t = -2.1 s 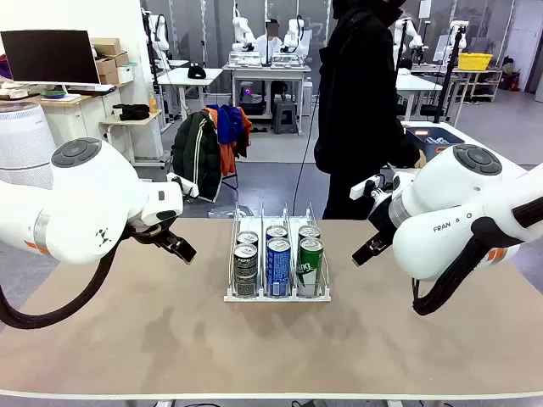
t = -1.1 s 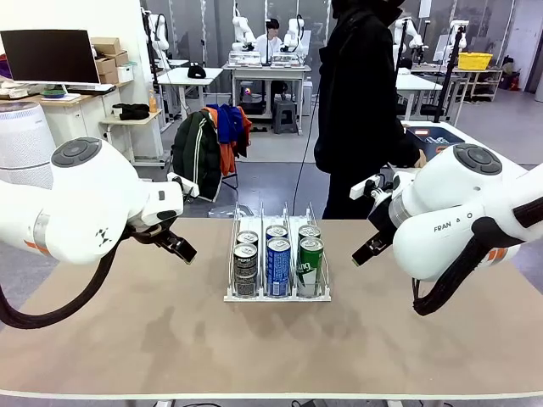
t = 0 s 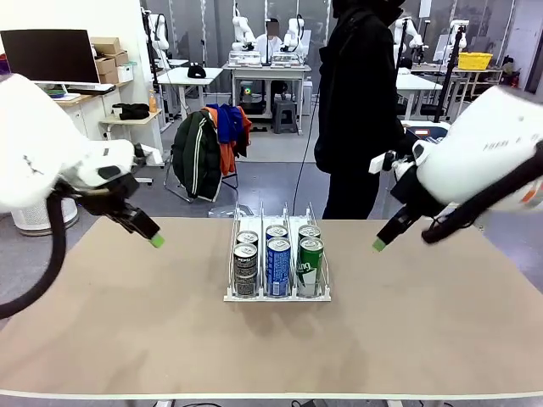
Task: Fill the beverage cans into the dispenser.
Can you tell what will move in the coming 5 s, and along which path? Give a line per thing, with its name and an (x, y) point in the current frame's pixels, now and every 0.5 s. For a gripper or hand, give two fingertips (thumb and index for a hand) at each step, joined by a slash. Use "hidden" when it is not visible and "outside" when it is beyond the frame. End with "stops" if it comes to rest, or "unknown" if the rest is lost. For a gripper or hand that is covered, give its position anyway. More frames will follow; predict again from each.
robot's left gripper: (163, 245)/(139, 231) (126, 210)/(111, 195) (117, 194)/(105, 178) (118, 194)/(106, 178) (118, 194)/(106, 178) (114, 182)/(102, 165) (91, 141)/(86, 118) (93, 132)/(86, 109) stops
robot's right gripper: (399, 230)/(377, 247) (409, 193)/(401, 205) (417, 182)/(407, 191) (414, 183)/(405, 192) (415, 183)/(405, 192) (415, 177)/(406, 187) (422, 133)/(415, 146) (433, 109)/(423, 120) (430, 109)/(420, 120) (433, 84)/(422, 99) (439, 70)/(427, 85)

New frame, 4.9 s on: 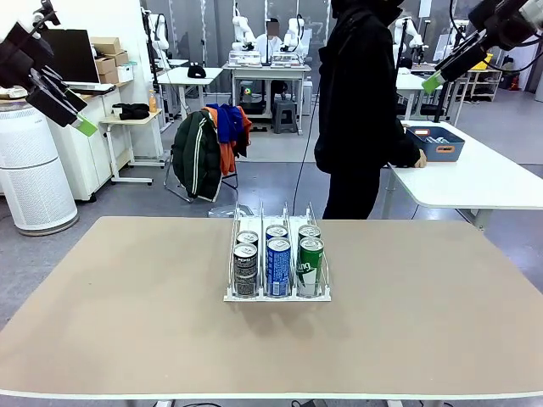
robot's left gripper: (94, 132)/(87, 109) (94, 132)/(87, 109) (94, 132)/(87, 109) (92, 96)/(86, 77) (95, 74)/(84, 62) (97, 75)/(86, 65) (104, 80)/(92, 73) stops
robot's right gripper: (438, 72)/(427, 87) (444, 70)/(429, 81) (446, 70)/(432, 81) (446, 70)/(432, 81) (446, 70)/(432, 81) (446, 69)/(432, 80) (446, 58)/(431, 69) (441, 51)/(425, 61) (442, 49)/(426, 60) (436, 46)/(424, 53) (448, 37)/(441, 42)

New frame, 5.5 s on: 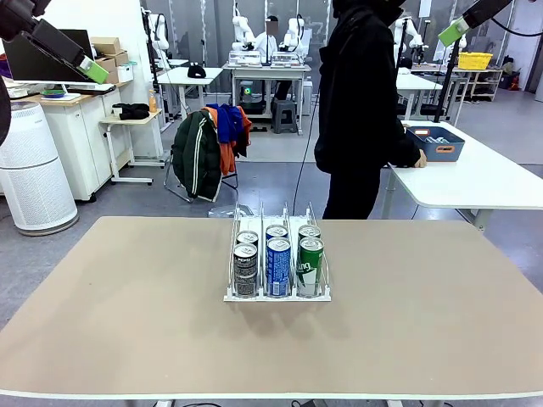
blue plastic basket with orange trim: (434, 144) (434, 144) (434, 144) (434, 144) (434, 144) (434, 144) (438, 135) (443, 119) (444, 92) (438, 92) (420, 96)
hand on the left: (420, 153)/(424, 163) (420, 153)/(424, 163) (420, 153)/(424, 163) (420, 153)/(424, 163) (420, 153)/(424, 163) (427, 150)/(433, 160) (439, 130)/(448, 143) (447, 111)/(455, 123) (445, 79)/(453, 91) (439, 80)/(446, 92) (411, 82)/(417, 97)
hand on the right: outside outside outside outside outside outside outside (417, 102)/(422, 105) (413, 76)/(418, 77) (412, 76)/(418, 77) (411, 78)/(421, 81)

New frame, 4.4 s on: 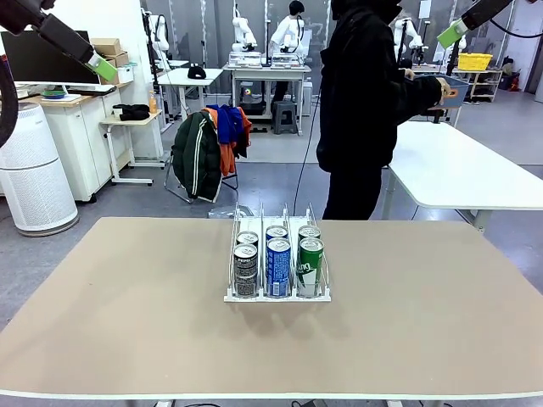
blue plastic basket with orange trim: (440, 92) (431, 93) (378, 108) (326, 122) (288, 126) (286, 135) (291, 134) (291, 136) (289, 135) (291, 134) (295, 133)
blue beverage can: hidden hidden hidden hidden hidden (282, 132) (287, 132) (286, 133) (285, 131) (289, 129) (268, 80)
hand on the left: (442, 80)/(450, 92) (426, 80)/(433, 94) (351, 91)/(355, 106) (276, 102)/(277, 119) (243, 109)/(237, 121) (238, 120)/(235, 134) (243, 118)/(240, 134) (264, 108)/(259, 119) (282, 120)/(276, 127) (283, 122)/(277, 131) (257, 82)/(265, 95)
hand on the right: (411, 76)/(416, 77) (417, 75)/(427, 77) (387, 89)/(400, 95) (356, 103)/(374, 112) (330, 109)/(341, 121) (325, 117)/(338, 128) (334, 111)/(343, 126) (334, 111)/(343, 124) (331, 112)/(341, 124) (335, 113)/(344, 125) (339, 113)/(347, 128)

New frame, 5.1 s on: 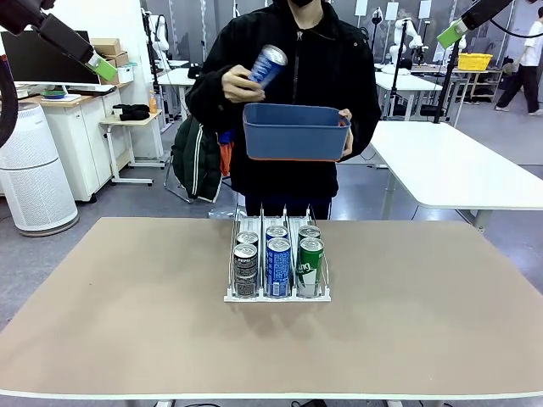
blue beverage can: (264, 70) (188, 97) (171, 106) (169, 110) (166, 114) (165, 113) stops
hand on the left: (251, 74)/(262, 87) (205, 108)/(181, 112) (195, 117)/(163, 120) (194, 119)/(161, 125) (193, 122)/(160, 129) (193, 121)/(159, 128) stops
robot's left gripper: (113, 77)/(103, 69) (113, 77)/(103, 69) (113, 77)/(103, 69) (113, 77)/(103, 69) (113, 77)/(103, 69) (113, 77)/(103, 69) (115, 77)/(103, 68) (129, 87)/(113, 72) (141, 96)/(130, 81) (143, 97)/(134, 80) (146, 98)/(138, 81)

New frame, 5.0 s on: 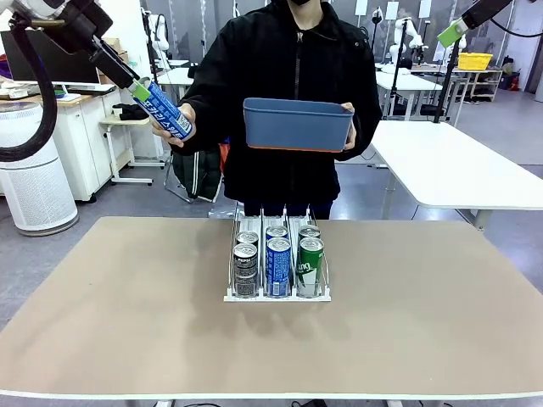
hand on the left: (192, 118)/(158, 126) (191, 119)/(156, 127) (190, 118)/(154, 125) (191, 116)/(154, 124) (191, 116)/(154, 124) (191, 116)/(154, 124) (191, 117)/(154, 125) (191, 118)/(154, 125) (191, 118)/(154, 125) (179, 108)/(139, 129) (176, 107)/(138, 131)
robot's left gripper: (146, 98)/(138, 81) (152, 102)/(144, 88) (152, 106)/(145, 92) (155, 108)/(150, 97) stops

